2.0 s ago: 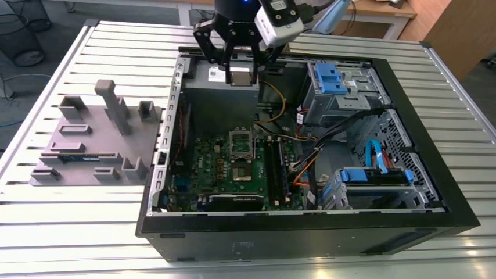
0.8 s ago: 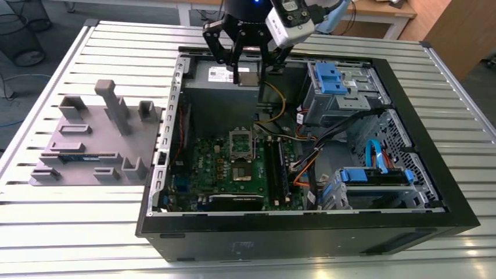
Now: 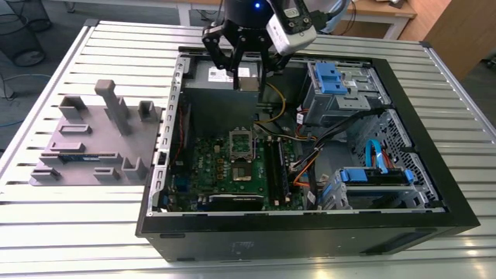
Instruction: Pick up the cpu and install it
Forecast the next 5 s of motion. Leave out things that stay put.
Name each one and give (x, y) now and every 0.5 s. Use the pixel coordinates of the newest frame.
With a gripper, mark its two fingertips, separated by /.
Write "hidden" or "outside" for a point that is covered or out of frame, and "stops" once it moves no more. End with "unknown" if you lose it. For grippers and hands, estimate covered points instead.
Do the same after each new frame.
square silver CPU: (249, 84) (249, 87) (249, 92) (249, 98) (249, 102) (249, 104) (248, 105) stops
gripper: (260, 93)/(238, 94) (260, 97)/(238, 98) (260, 102)/(238, 103) (260, 107)/(238, 107) (260, 111)/(238, 112) (260, 113)/(238, 114) stops

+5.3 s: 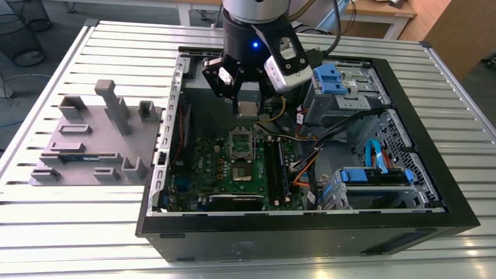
square silver CPU: (248, 109) (248, 111) (248, 113) (247, 118) (247, 123) (246, 127) (246, 128) (246, 129) stops
gripper: (259, 117)/(238, 118) (259, 118)/(238, 119) (259, 121)/(238, 122) (259, 127)/(238, 128) (259, 132)/(238, 133) (259, 134)/(238, 135) (258, 135)/(238, 136) (258, 138)/(238, 139) stops

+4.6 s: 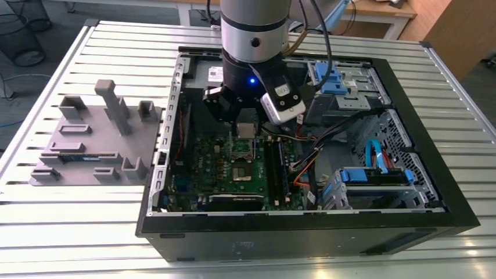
square silver CPU: (246, 130) (246, 133) (246, 136) (245, 139) (245, 144) (245, 148) (245, 151) (244, 154) (244, 157) stops
gripper: (258, 138)/(238, 139) (258, 140)/(238, 141) (258, 144)/(238, 145) (258, 148)/(238, 149) (258, 152)/(238, 153) (258, 155)/(238, 156) (257, 159)/(238, 160) (257, 162)/(238, 163) (257, 165)/(238, 166) stops

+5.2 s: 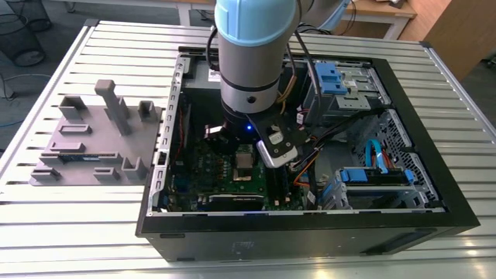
square silver CPU: (244, 160) (244, 160) (244, 161) (244, 161) (243, 162) (243, 163) (243, 164) (243, 166) (243, 169) stops
gripper: (257, 167)/(238, 168) (257, 167)/(238, 168) (257, 168)/(238, 168) (257, 168)/(238, 169) (256, 170)/(238, 171) (256, 171)/(237, 171) (256, 171)/(237, 172) (255, 174)/(237, 175) stops

